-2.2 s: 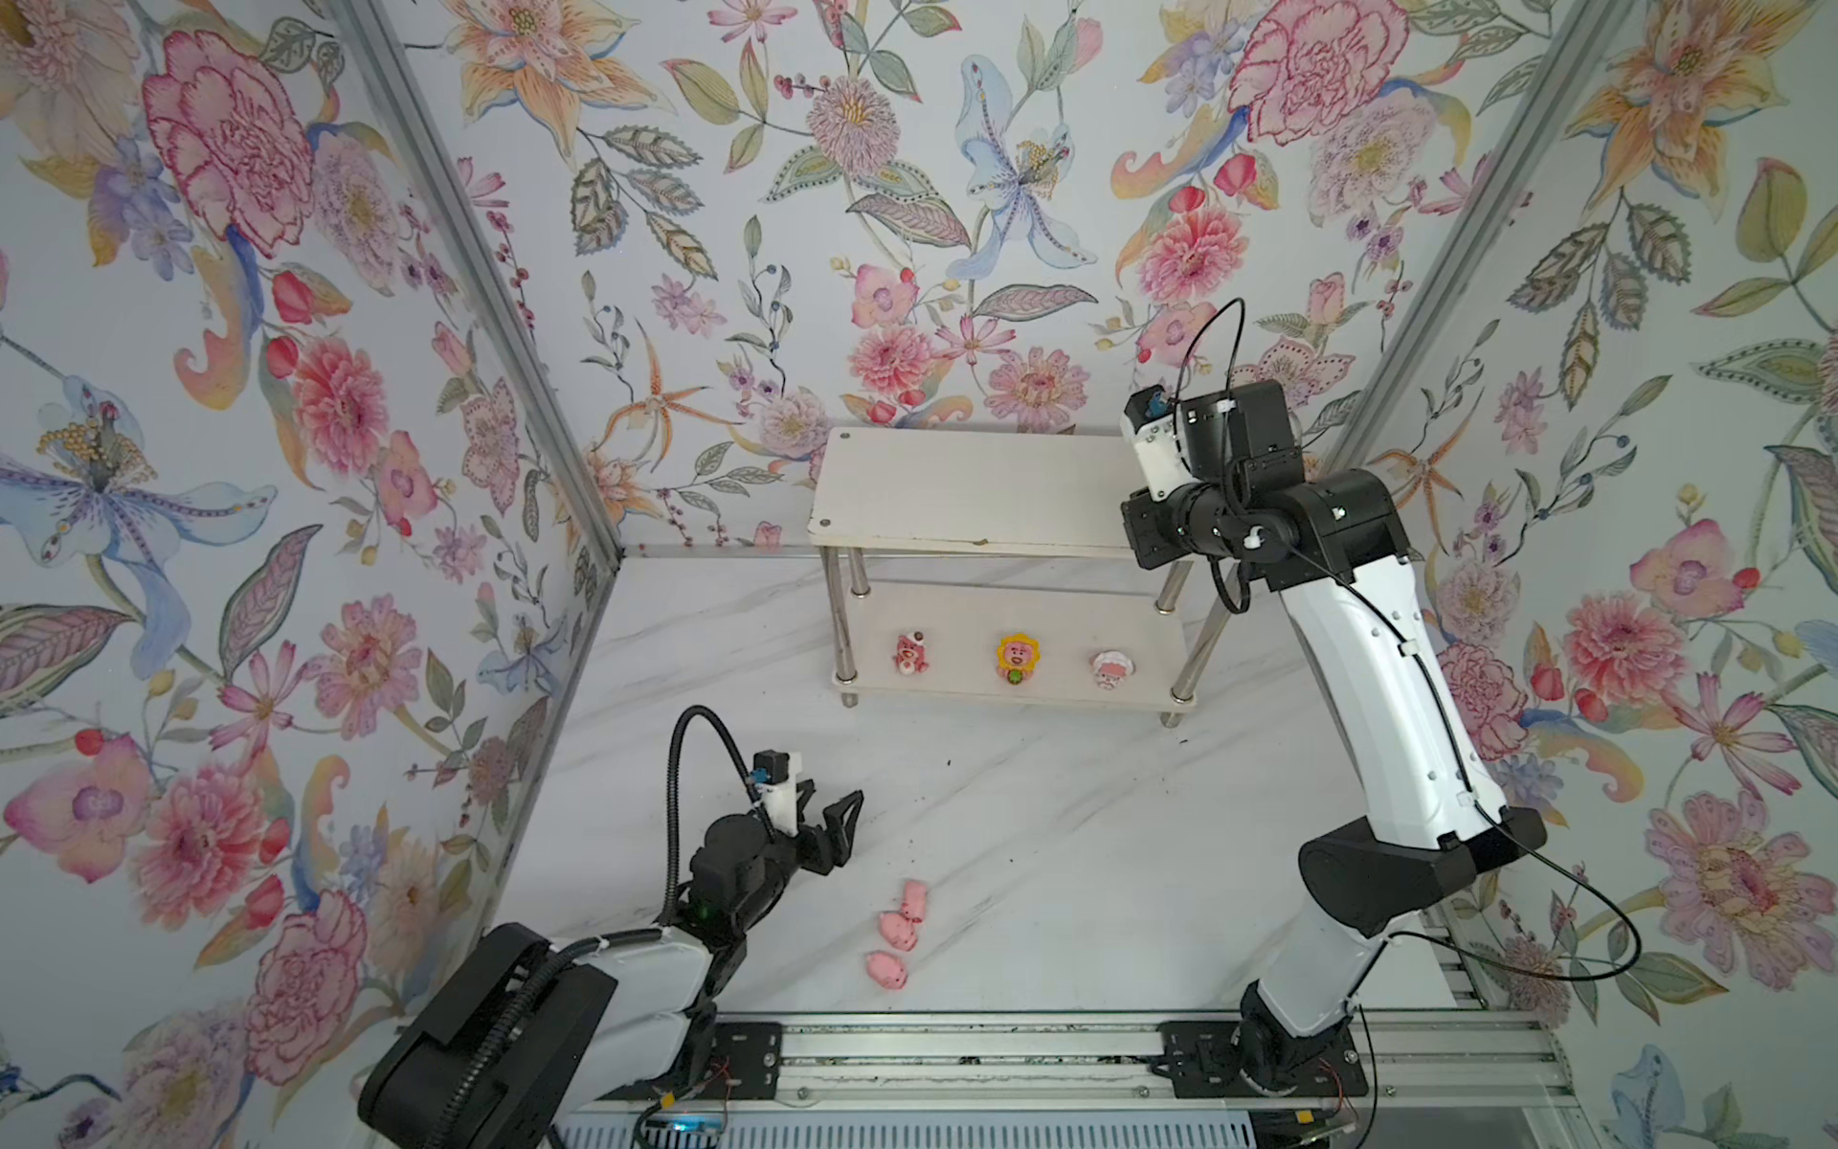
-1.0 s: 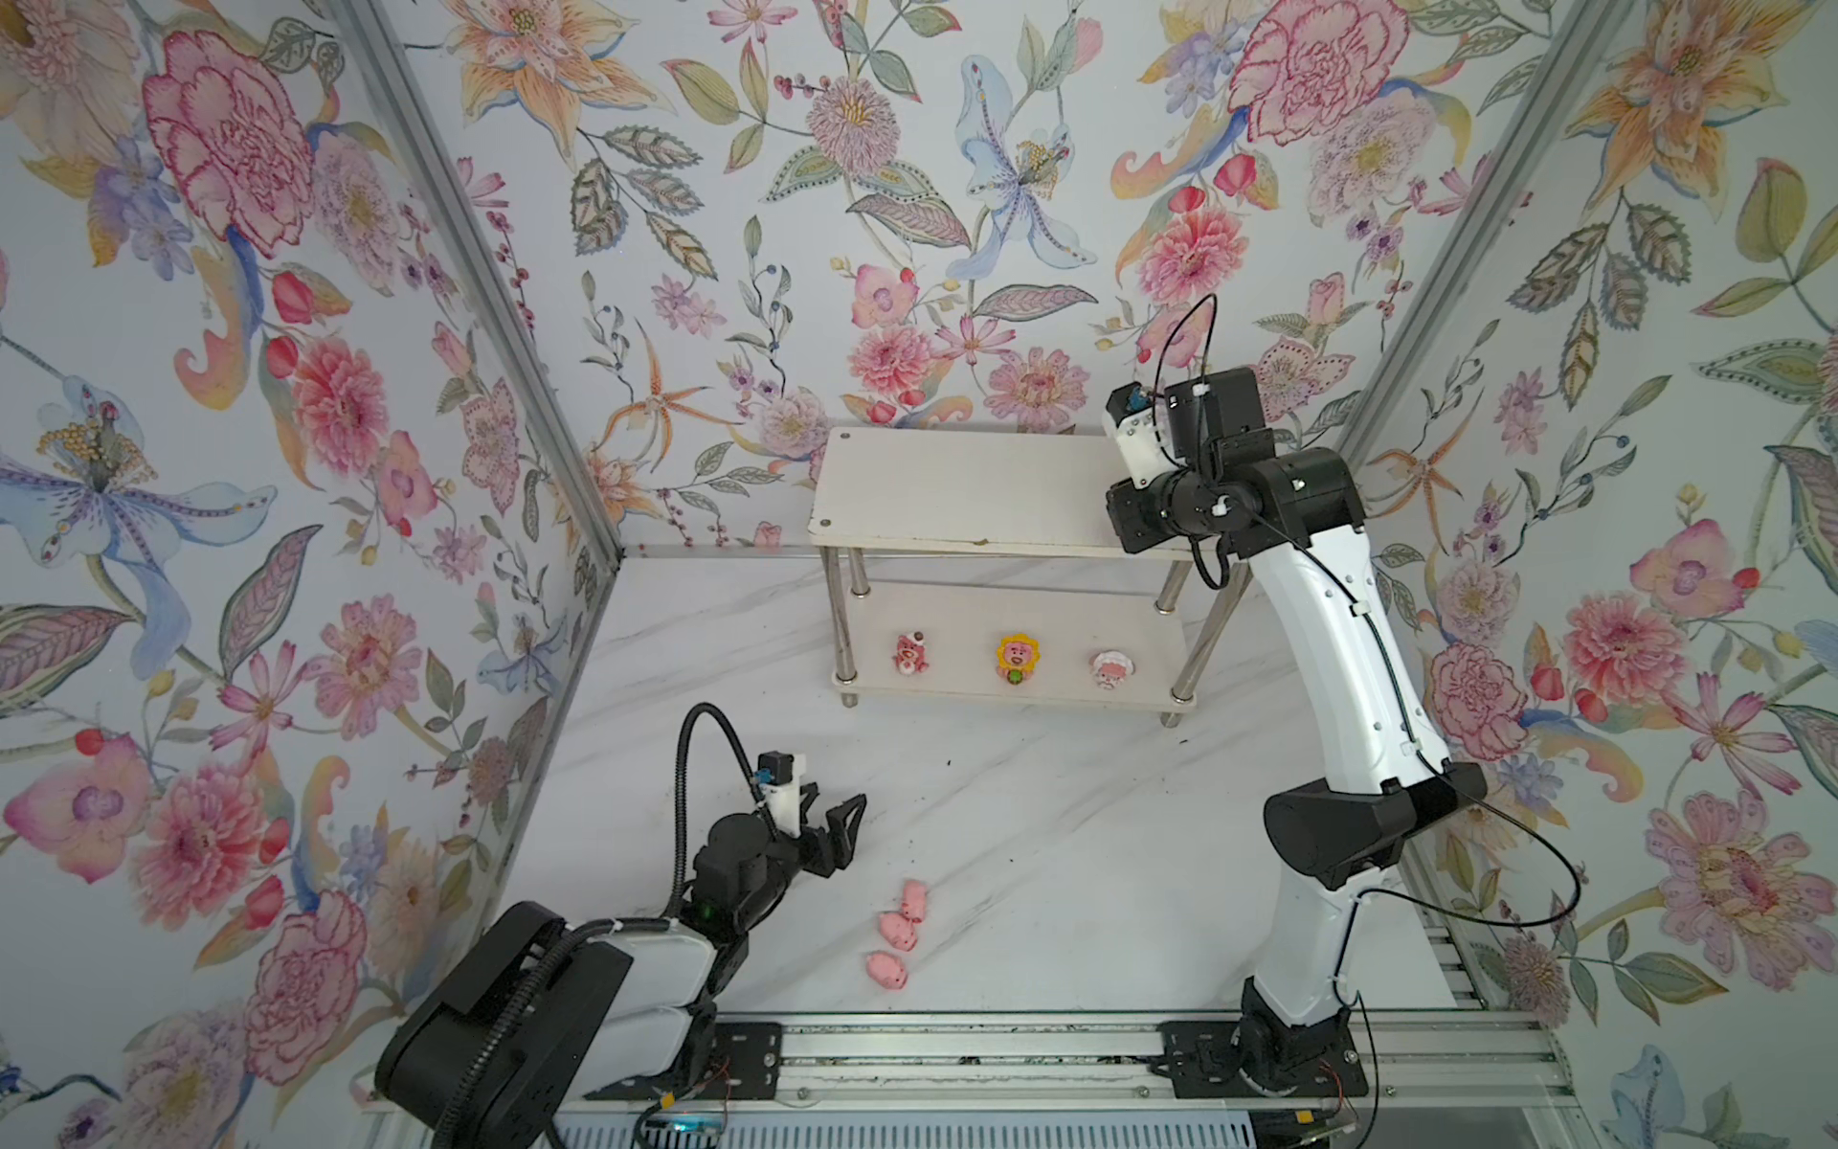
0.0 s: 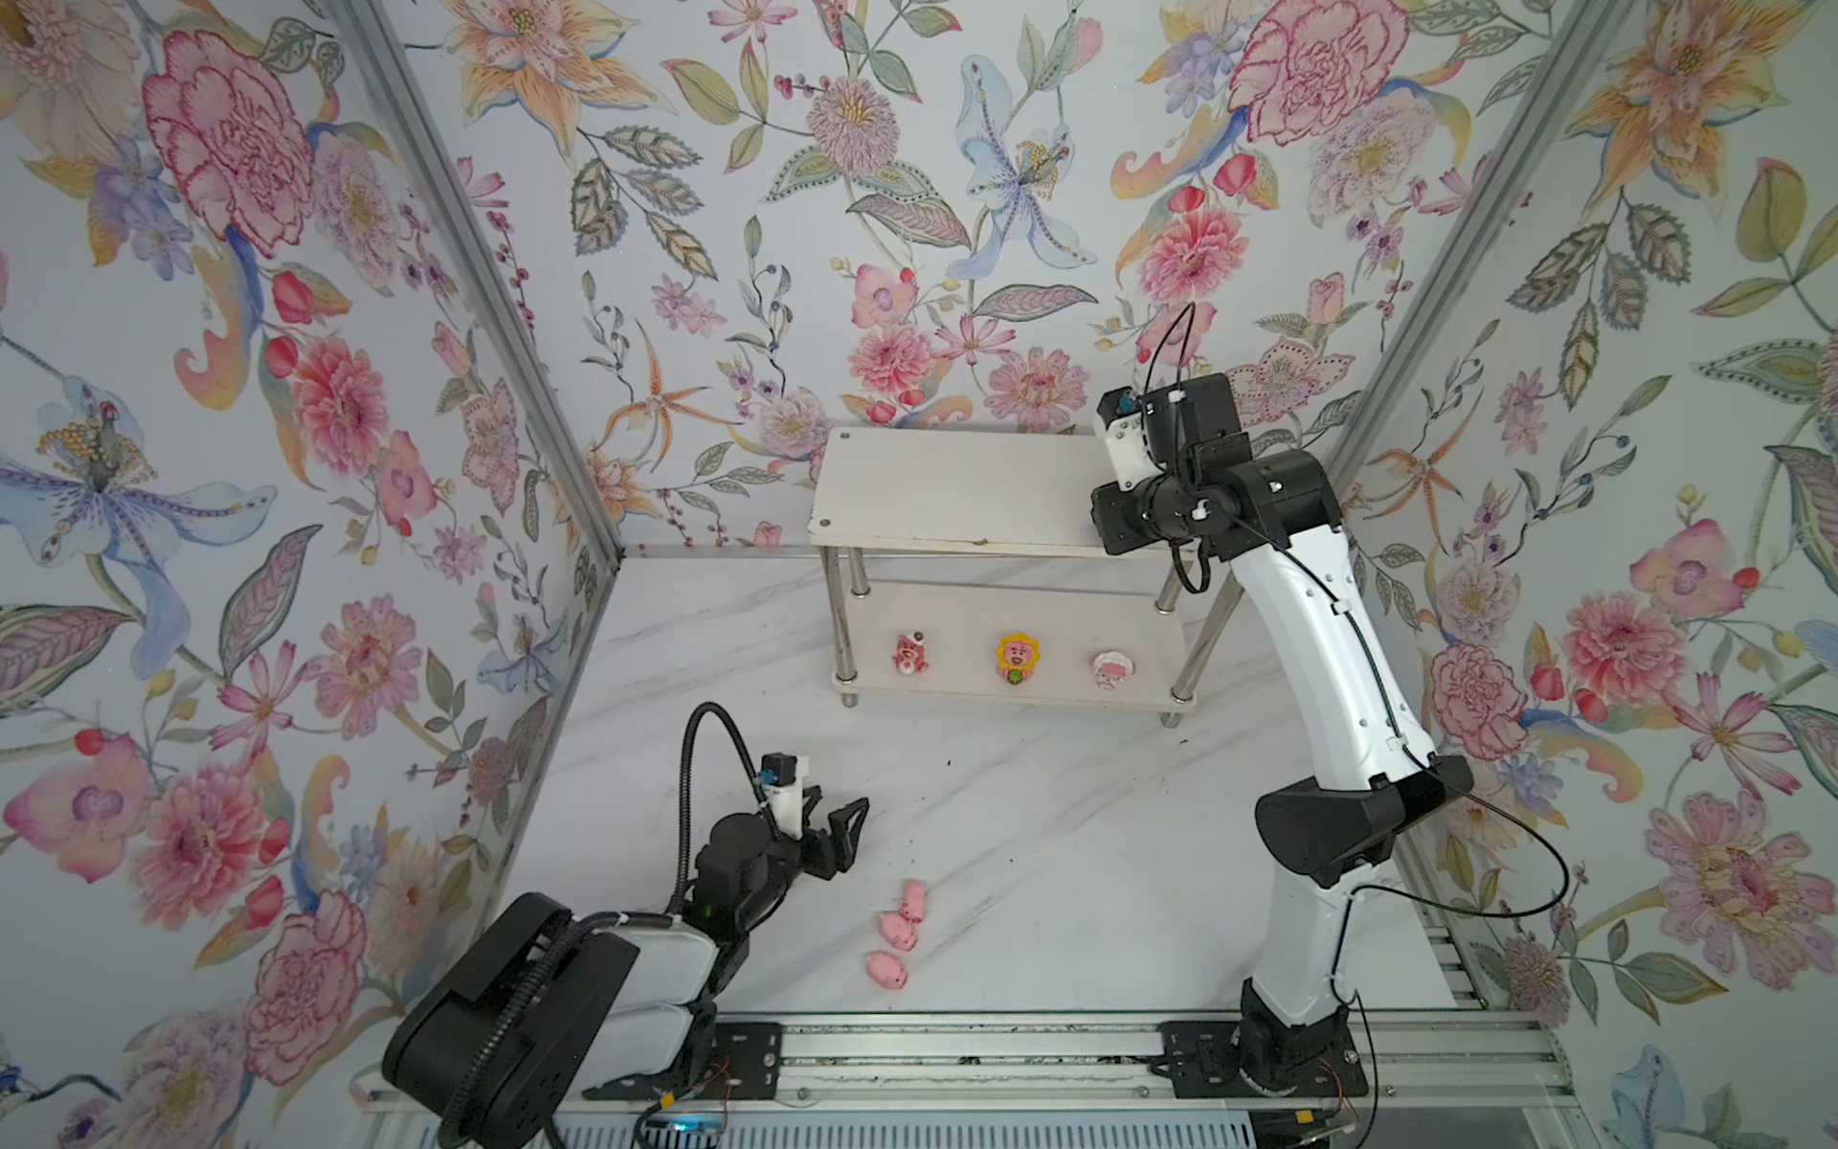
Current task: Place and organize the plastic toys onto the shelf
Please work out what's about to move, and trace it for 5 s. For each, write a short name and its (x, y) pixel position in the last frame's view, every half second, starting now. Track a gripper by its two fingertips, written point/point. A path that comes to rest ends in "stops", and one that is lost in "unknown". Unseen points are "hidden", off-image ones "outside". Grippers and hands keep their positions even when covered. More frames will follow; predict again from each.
robot's left gripper: (821, 791)/(866, 803) (821, 791)/(867, 803) (821, 790)/(867, 802) (821, 790)/(867, 803) (824, 790)/(868, 804) (828, 791)/(867, 801) (834, 800)/(870, 810) (822, 850)/(861, 855) (782, 758)/(854, 772) (779, 710)/(864, 728) (794, 726)/(856, 743)
robot's right gripper: (1095, 516)/(1121, 507) (1105, 511)/(1123, 508) (1101, 503)/(1119, 500) (1084, 501)/(1134, 493) (1095, 524)/(1165, 507) (1020, 764)/(1052, 740) (925, 900)/(937, 878) (906, 924)/(907, 923) (925, 901)/(926, 900) (965, 903)/(966, 902) (911, 889)/(939, 860)

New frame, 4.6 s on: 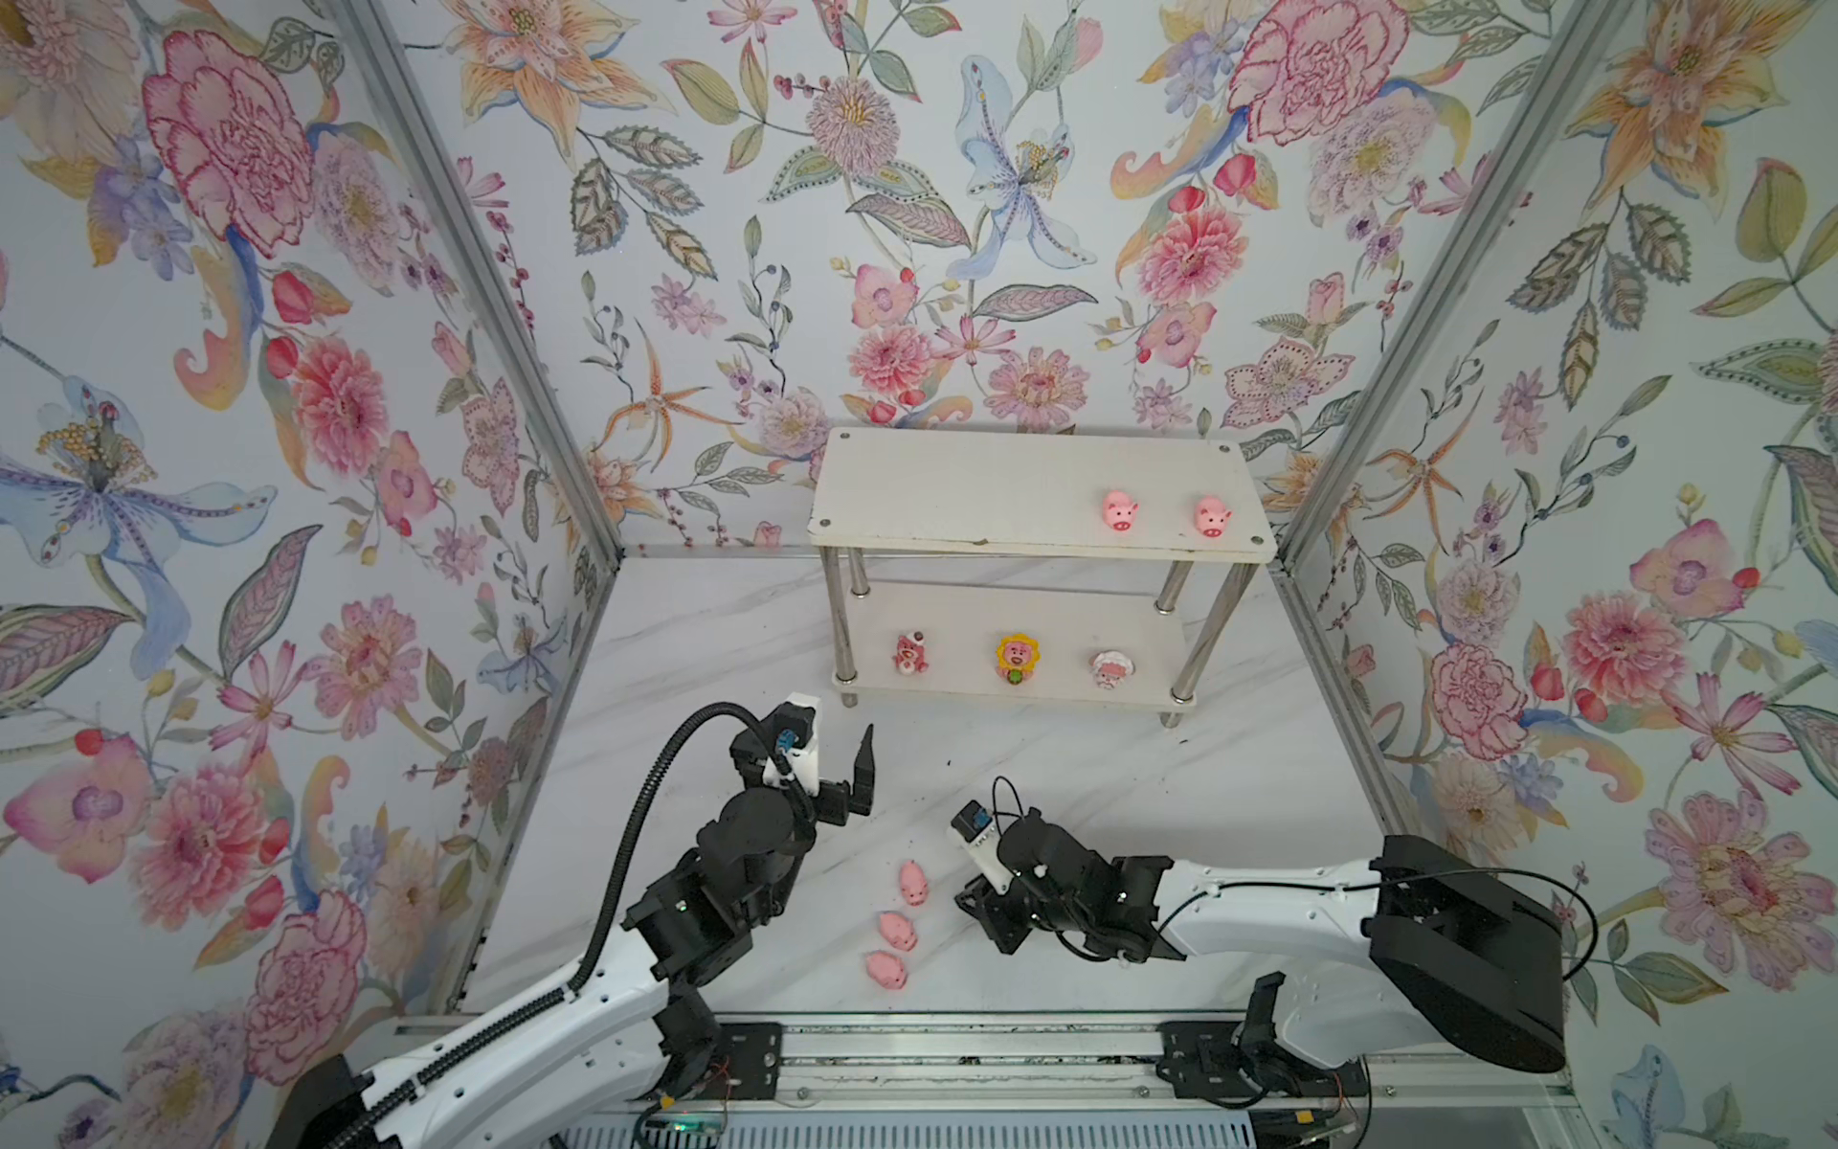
pink toy pig: (913, 882) (913, 882) hidden hidden (1020, 534) hidden hidden hidden hidden hidden hidden
robot's left gripper: (785, 708)/(869, 728) (795, 747)/(855, 763) (792, 783)/(844, 795) (804, 773)/(853, 788) stops
robot's right gripper: (958, 902)/(967, 893) (902, 889)/(930, 860) (908, 879)/(926, 867) (929, 809)/(935, 806) (1012, 540)/(1018, 539) (1012, 498)/(1018, 497) (1018, 498)/(1026, 497) (1013, 503)/(1037, 500) (1015, 504)/(1036, 503) (1016, 498)/(1052, 500) (1006, 504)/(1063, 503)

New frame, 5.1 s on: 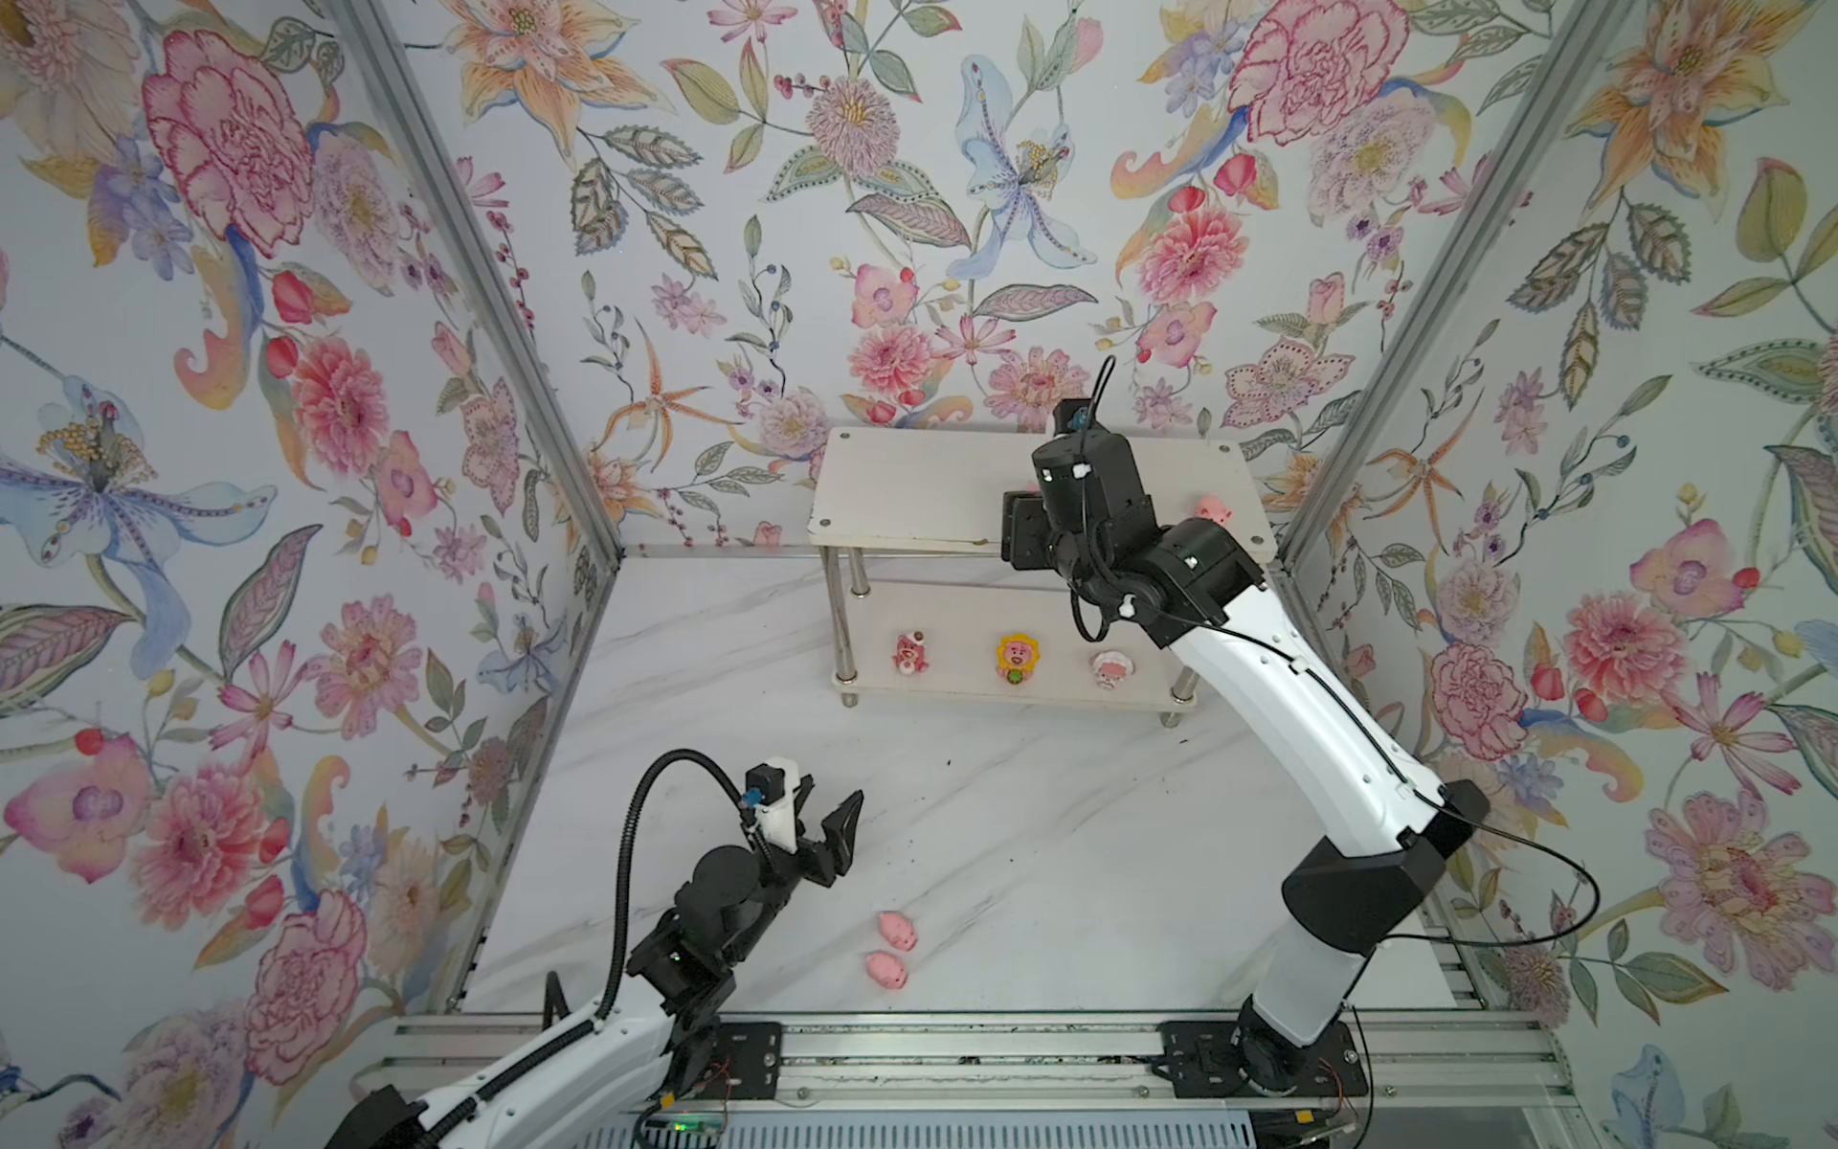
pink toy pig: (896, 931) (896, 931) (896, 931) (897, 909) (899, 855) (925, 574) (951, 517) hidden hidden hidden hidden
robot's right gripper: (1011, 508)/(1071, 507) (978, 719)/(996, 710) (895, 927)/(927, 887) (885, 949)/(906, 922) (899, 895)/(903, 891) (918, 583)/(922, 581) (947, 521)/(950, 520) (949, 507)/(953, 507) (945, 496)/(950, 495) (930, 498)/(956, 494) (910, 507)/(952, 501)

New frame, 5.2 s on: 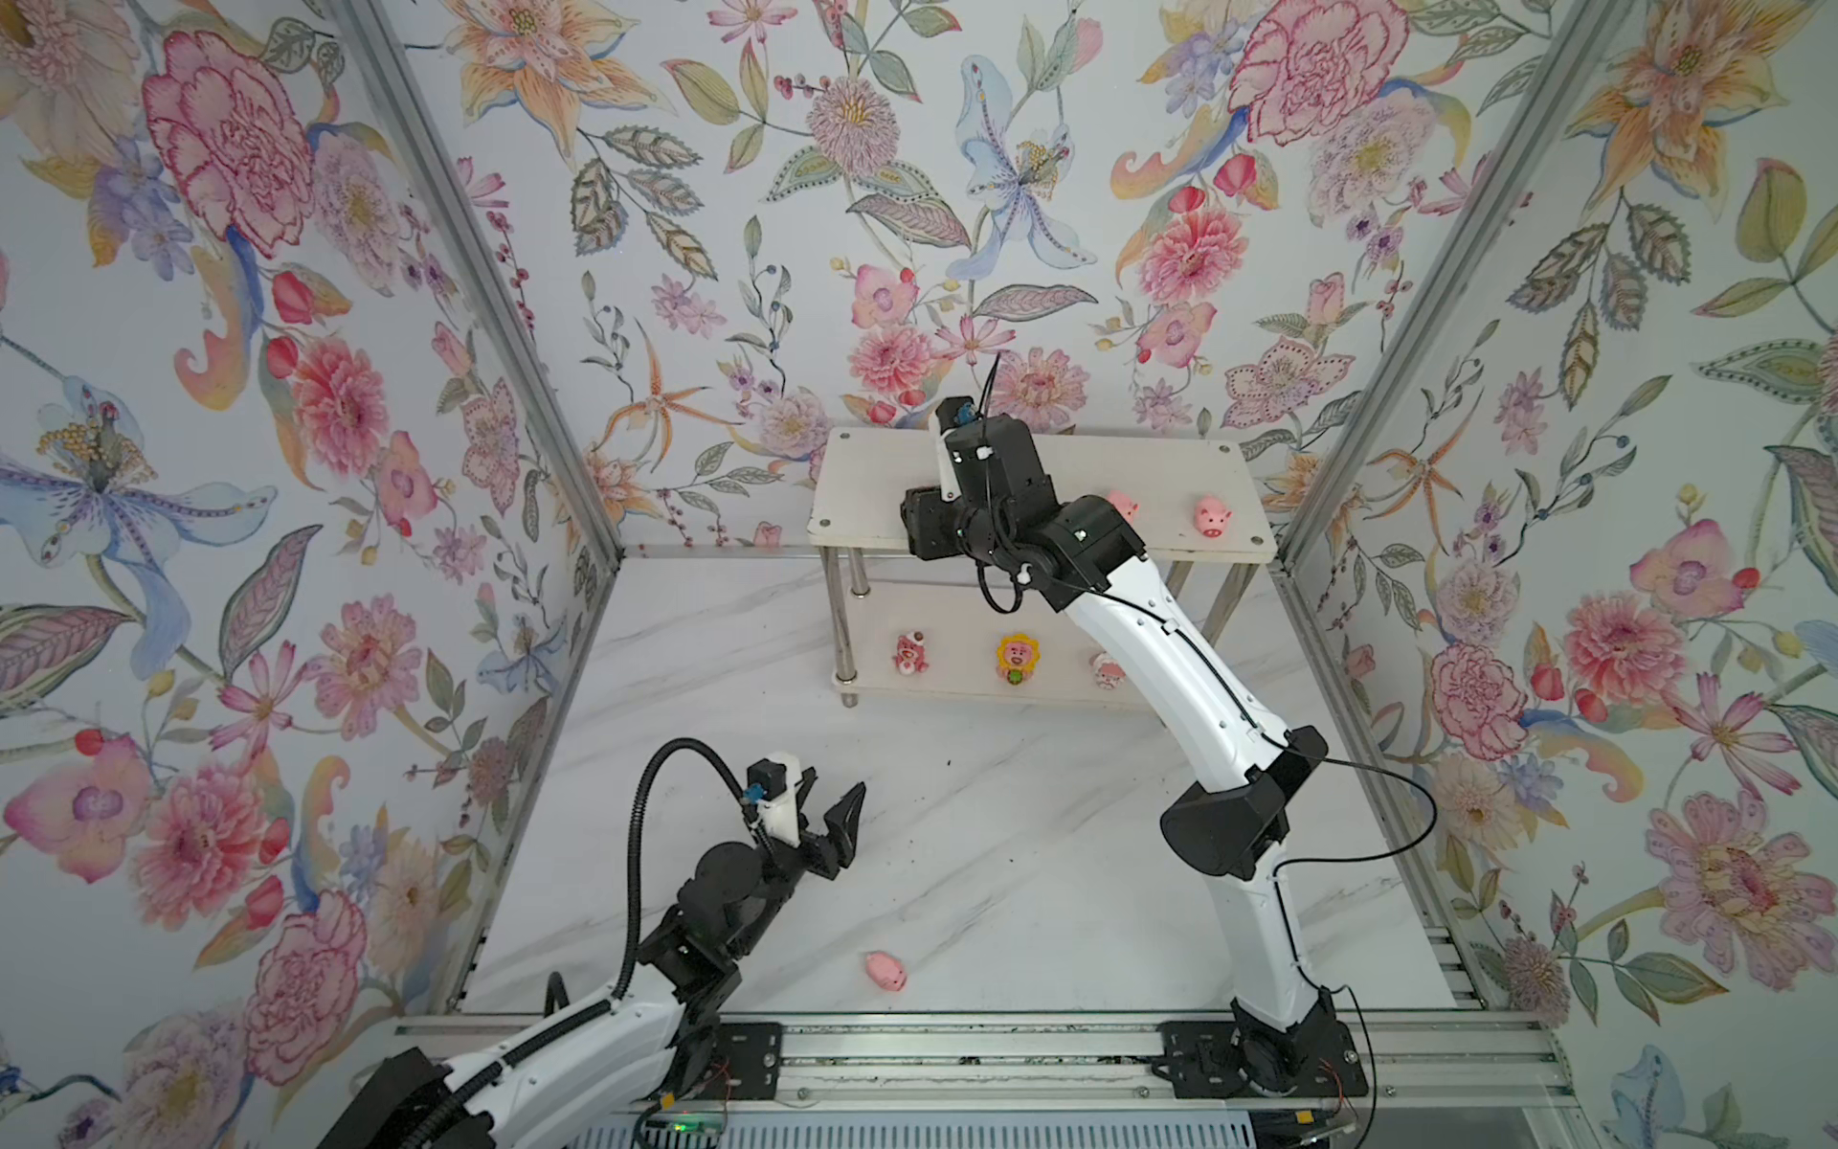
robot's right gripper: (900, 510)/(944, 504) (908, 510)/(943, 505) (918, 502)/(936, 500) (923, 502)/(941, 500) (936, 496)/(954, 495) (918, 500)/(956, 497) (889, 505)/(936, 502) (901, 496)/(953, 495) (888, 486)/(935, 485) (878, 487)/(921, 484) (892, 493)/(941, 490)

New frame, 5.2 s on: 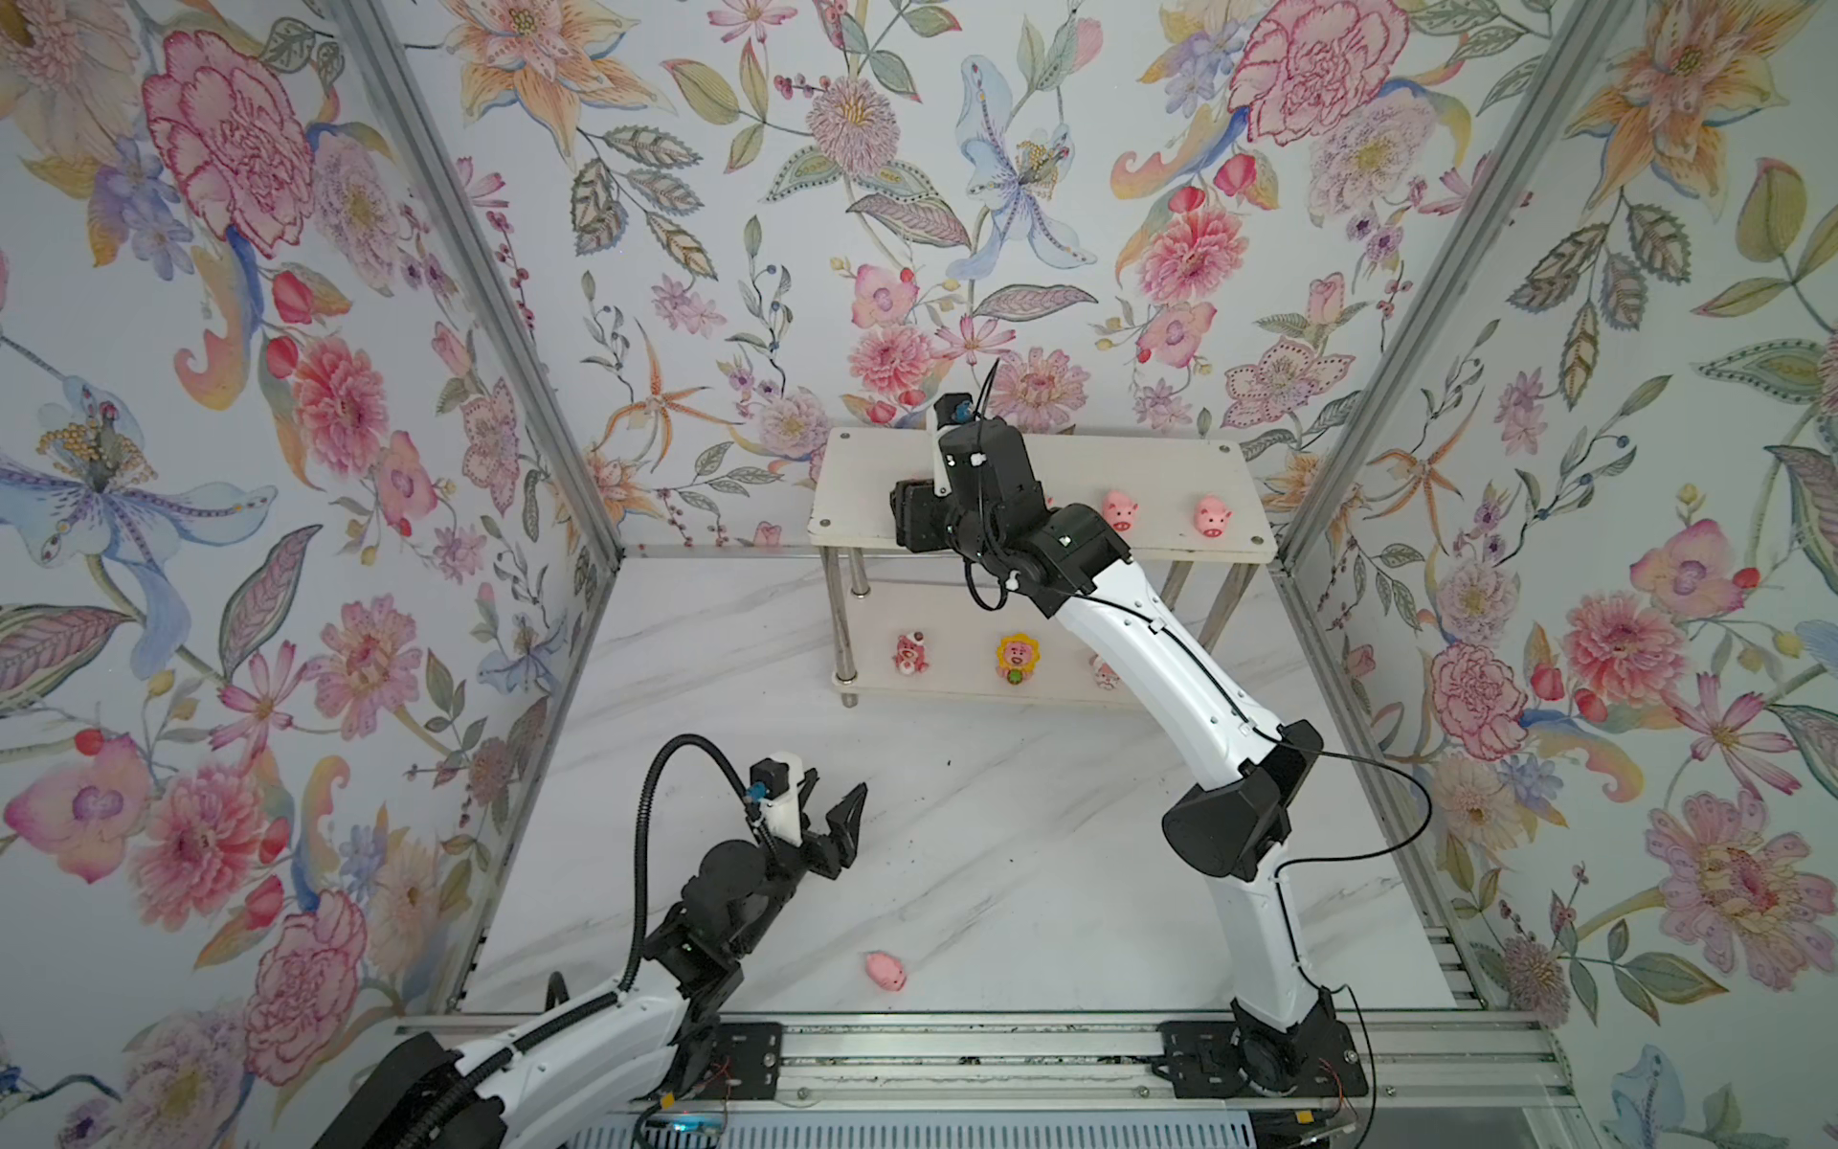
robot's left gripper: (817, 772)/(864, 787) (817, 772)/(864, 787) (817, 771)/(863, 785) (817, 770)/(863, 785) (817, 771)/(864, 786) (817, 771)/(863, 786) (821, 787)/(862, 799) (850, 863)/(890, 878) (850, 890)/(888, 898) (814, 864)/(857, 870) (816, 778)/(859, 787)
robot's right gripper: (892, 497)/(941, 492) (906, 494)/(936, 491) (908, 497)/(932, 495) (899, 507)/(922, 504) (881, 507)/(928, 503) (936, 484)/(990, 479) (1026, 716)/(1051, 704) (1011, 874)/(1034, 852) (956, 965)/(978, 916) (870, 1018)/(886, 960) (882, 925)/(890, 914)

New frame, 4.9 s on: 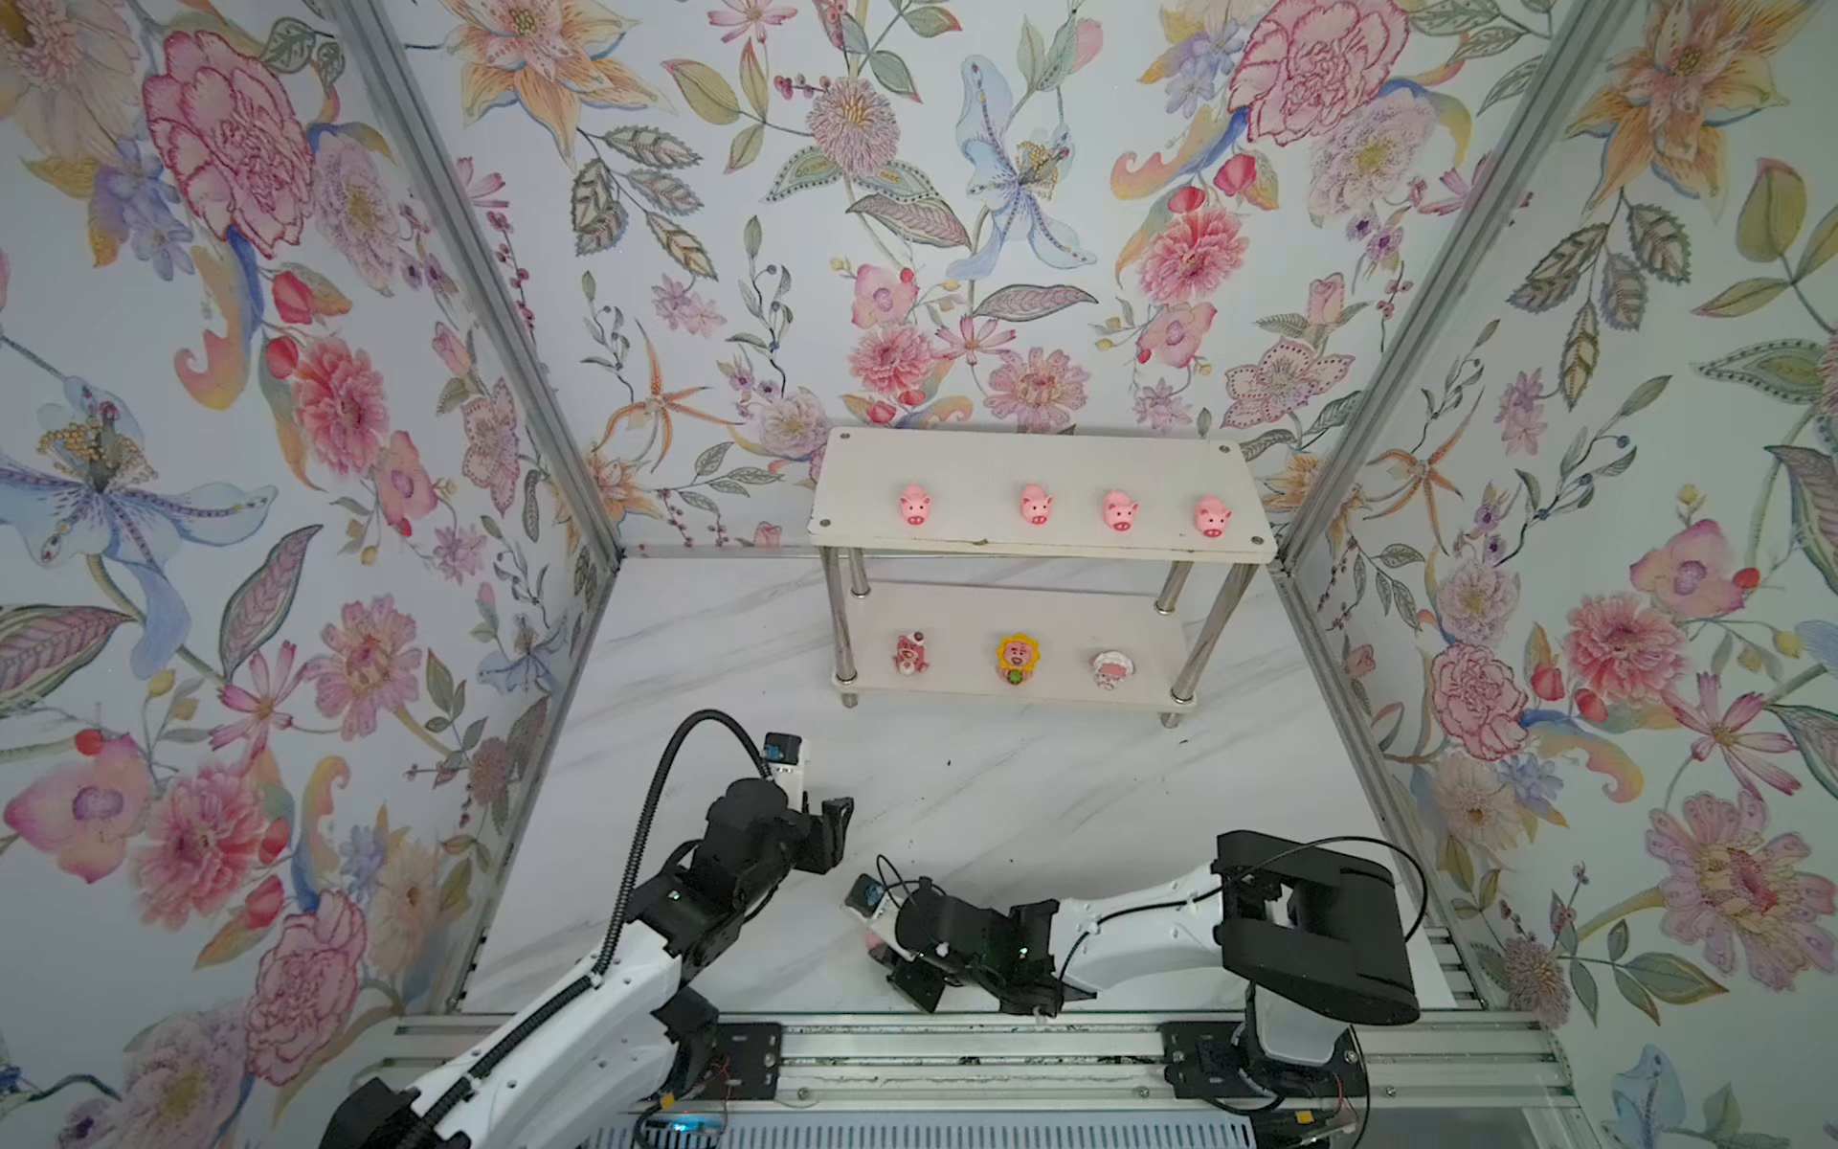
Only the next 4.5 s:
pink toy pig: (890, 959) (913, 886) (928, 832) (928, 830) (928, 829) (928, 822) (928, 819) hidden hidden hidden
robot's left gripper: (808, 797)/(852, 804) (823, 755)/(867, 768) (840, 799)/(883, 812) (905, 823)/(948, 841) (911, 834)/(954, 848) (934, 827)/(956, 834) (923, 804)/(931, 807) (865, 639)/(879, 643) (835, 491)/(856, 495) (853, 500)/(878, 506)
robot's right gripper: (873, 953)/(881, 939) (924, 832)/(933, 828) (939, 795)/(976, 781) (1048, 775)/(1088, 770) (1064, 775)/(1105, 769) (1075, 778)/(1116, 774) (1078, 786)/(1119, 780) stops

